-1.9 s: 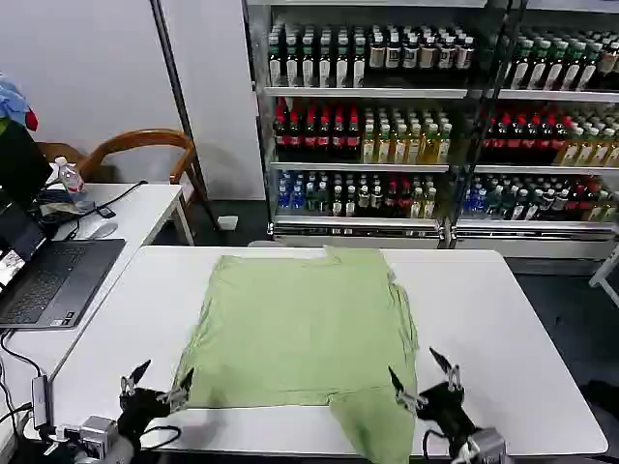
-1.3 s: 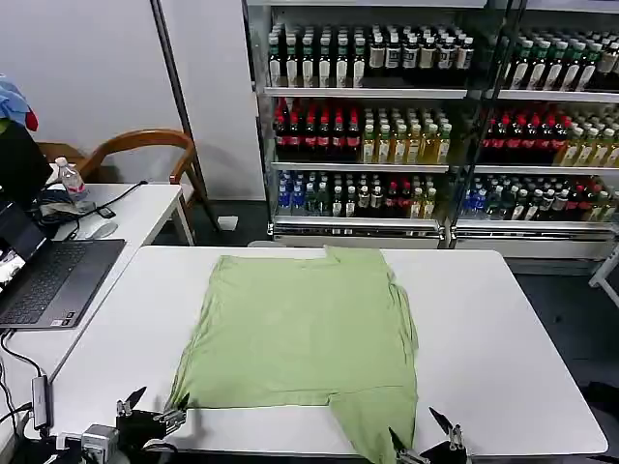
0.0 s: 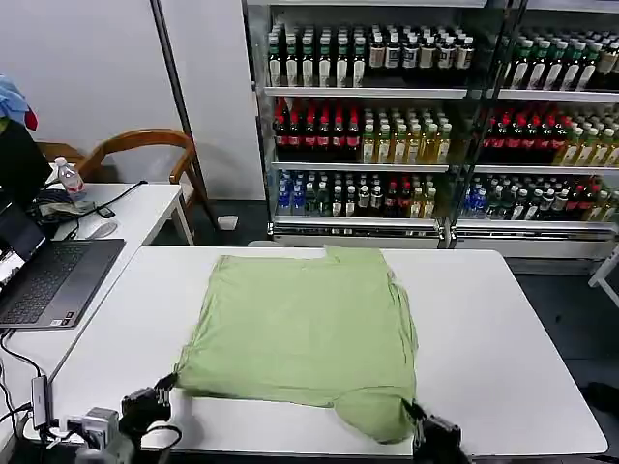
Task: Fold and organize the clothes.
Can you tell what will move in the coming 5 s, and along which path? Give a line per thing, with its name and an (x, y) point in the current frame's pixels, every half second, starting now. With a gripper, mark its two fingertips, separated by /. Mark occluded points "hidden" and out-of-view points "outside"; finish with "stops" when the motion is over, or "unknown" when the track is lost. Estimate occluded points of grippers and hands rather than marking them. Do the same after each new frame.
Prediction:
light green shirt: (306, 334) (306, 316) (305, 306) (305, 305) (305, 305) (305, 305) (307, 308) (316, 334) (321, 346) (321, 350) (322, 354)
robot's left gripper: (175, 366)/(176, 366) (188, 327)/(190, 327) (181, 307)/(211, 307) (176, 303)/(206, 302) (182, 318)/(198, 319) (193, 336)/(195, 336) (198, 346)/(199, 346) (197, 374)/(199, 375) (173, 394)/(208, 405) (171, 343)/(205, 354) (184, 302)/(215, 309)
robot's right gripper: (406, 376)/(406, 376) (394, 321)/(394, 321) (376, 304)/(405, 298) (388, 298)/(417, 292) (407, 328)/(417, 326) (408, 344)/(408, 344) (410, 354)/(410, 354) (423, 388)/(444, 381) (426, 390)/(461, 377) (412, 325)/(446, 316) (385, 277)/(414, 272)

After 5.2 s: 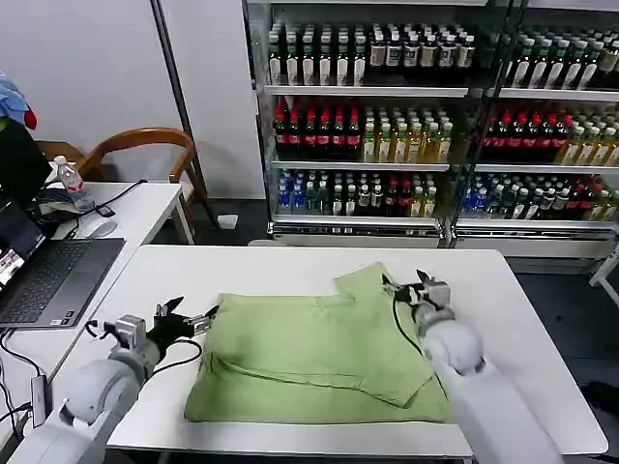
light green shirt: (322, 355) (322, 355) (322, 355) (322, 355) (322, 355) (321, 357) (322, 360) (320, 370) (319, 374) stops
robot's left gripper: (189, 295)/(219, 301) (201, 290)/(229, 296) (223, 292)/(225, 292) (225, 293)/(227, 294) (225, 293)/(227, 294) (220, 298)/(222, 299) (221, 312)/(223, 312) (215, 323)/(217, 324) (213, 336)/(215, 337) (201, 340)/(220, 345) (187, 338)/(218, 346)
robot's right gripper: (379, 267)/(407, 263) (369, 263)/(395, 261) (381, 264)/(381, 264) (378, 267)/(378, 267) (378, 269)/(378, 269) (389, 274)/(389, 274) (406, 297)/(406, 297) (415, 314)/(415, 314) (416, 334)/(416, 334) (417, 351)/(420, 350) (412, 352)/(447, 345)

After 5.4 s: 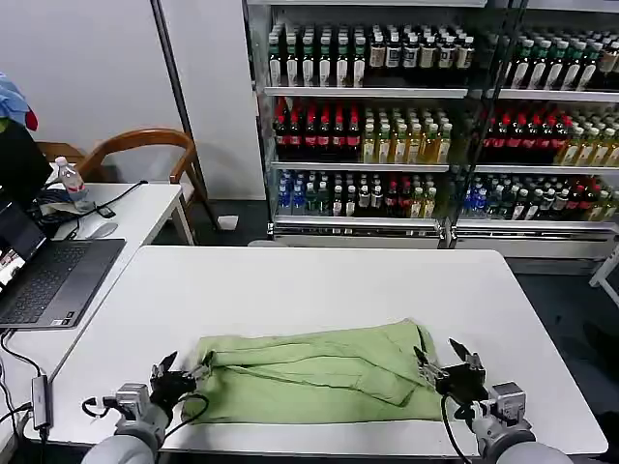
light green shirt: (317, 376) (317, 376) (318, 377) (306, 375) (285, 370) (263, 366) stops
robot's left gripper: (180, 351)/(211, 351) (202, 366)/(204, 366) (218, 367)/(220, 367) (159, 354)/(160, 354) (118, 319)/(120, 319) (230, 328)/(232, 328) (283, 329)/(285, 329) (289, 326)/(321, 331) (233, 309)/(266, 311) (188, 342)/(221, 340) (210, 356)/(212, 356)
robot's right gripper: (417, 349)/(452, 342) (418, 350)/(453, 342) (417, 353)/(452, 345) (419, 345)/(454, 337) (430, 341)/(466, 334) (455, 327)/(494, 320) (466, 320)/(506, 314) (466, 318)/(507, 311) (455, 314)/(494, 307) (453, 314)/(492, 306) (450, 314)/(489, 306)

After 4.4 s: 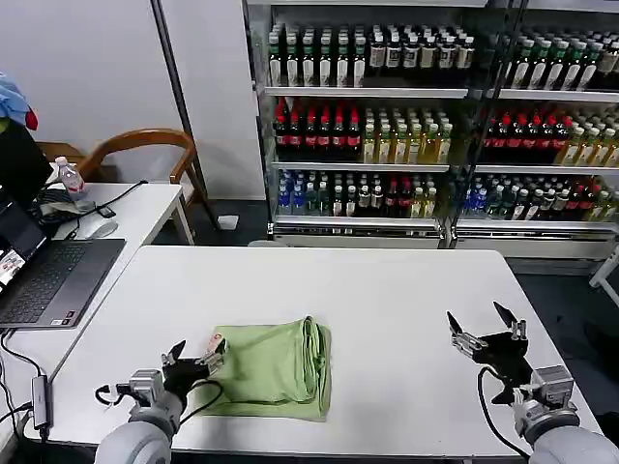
light green shirt: (264, 370) (264, 370) (265, 370) (261, 369) (232, 366) (242, 363) (251, 360) (272, 357) (298, 367) (303, 369) (303, 369)
robot's left gripper: (190, 339)/(223, 338) (192, 354)/(225, 352) (217, 362)/(219, 362) (224, 364)/(225, 364) (164, 330)/(165, 330) (109, 297)/(111, 297) (267, 335)/(268, 335) (295, 319)/(330, 324) (308, 306)/(345, 314) (203, 281)/(241, 287) (135, 293)/(176, 295)
robot's right gripper: (452, 314)/(492, 306) (450, 314)/(490, 306) (450, 316)/(489, 308) (449, 315)/(488, 307) (442, 312)/(481, 303) (437, 314)/(476, 305) (448, 321)/(489, 311) (456, 317)/(498, 307) (449, 312)/(490, 302) (420, 313)/(456, 304) (331, 353)/(361, 334)

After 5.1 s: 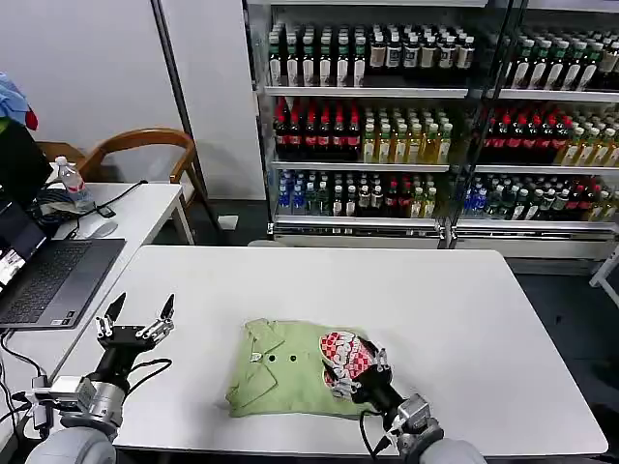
light green shirt: (303, 369) (303, 369) (299, 361) (302, 342) (306, 338) (310, 334) stops
robot's left gripper: (130, 293)/(171, 294) (125, 296)/(165, 296) (132, 304)/(172, 303) (136, 305)/(175, 305) (134, 301)/(174, 302) (142, 296)/(181, 297) (140, 293)/(181, 295) (143, 294)/(183, 297) (149, 289)/(188, 292) (157, 283)/(197, 288) (157, 276)/(198, 284)
robot's right gripper: (325, 361)/(355, 341) (324, 370)/(351, 350) (312, 364)/(338, 345) (320, 330)/(346, 316) (329, 310)/(356, 298) (360, 291)/(390, 281) (388, 290)/(420, 280) (403, 300)/(435, 290) (409, 290)/(442, 280) (413, 288)/(447, 279) (422, 287)/(457, 277)

